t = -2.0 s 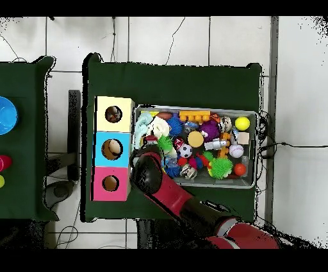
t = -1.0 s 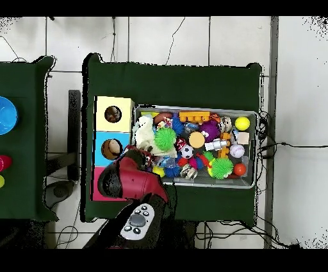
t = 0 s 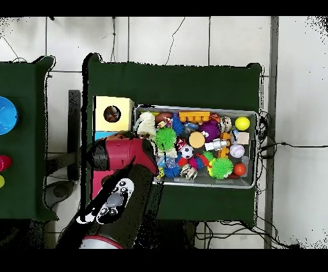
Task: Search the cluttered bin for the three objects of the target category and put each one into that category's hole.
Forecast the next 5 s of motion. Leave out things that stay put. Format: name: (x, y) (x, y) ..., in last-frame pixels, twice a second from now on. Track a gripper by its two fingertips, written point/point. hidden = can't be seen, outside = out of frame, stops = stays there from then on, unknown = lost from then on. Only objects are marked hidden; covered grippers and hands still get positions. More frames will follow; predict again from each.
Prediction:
gripper: (139, 133)/(148, 134) (138, 127)/(147, 128) (141, 121)/(151, 122) (157, 116)/(168, 119) (158, 113)/(169, 115) (146, 112)/(157, 113) (143, 112)/(153, 113) (152, 108)/(163, 110) (156, 106)/(167, 108) (152, 104)/(163, 106) (152, 104)/(162, 105)

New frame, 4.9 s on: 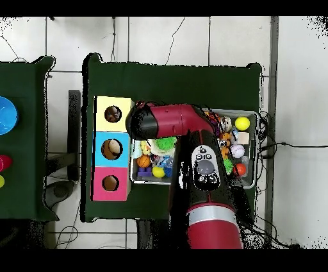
gripper: (152, 104)/(162, 105) (152, 107)/(162, 108) (154, 121)/(164, 122) (160, 122)/(170, 123) (163, 115)/(173, 116) (164, 118)/(173, 119) (163, 117)/(173, 117) (162, 122)/(172, 122) (161, 124)/(172, 124) (159, 128)/(169, 129) (160, 128)/(169, 128)

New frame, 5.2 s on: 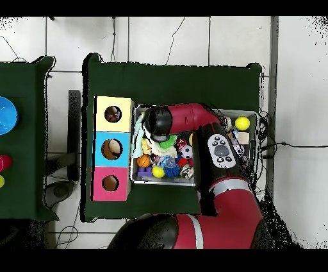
cream knitted cloth: (156, 137) (156, 138) (156, 138) (156, 138) (155, 137) (154, 135) (153, 132) (154, 131) (155, 131) (154, 133) (151, 129)
colorful wrapped candy: hidden hidden hidden hidden hidden hidden (174, 83) (174, 87) (173, 93) (173, 93) hidden
gripper: (159, 127)/(169, 127) (159, 126)/(168, 126) (160, 125)/(163, 125) (159, 125)/(159, 125) (156, 124)/(156, 124) (151, 123)/(151, 123) (151, 121)/(151, 121) (163, 116)/(163, 116) (162, 113)/(162, 113) (154, 110)/(154, 110) (142, 98)/(142, 98)

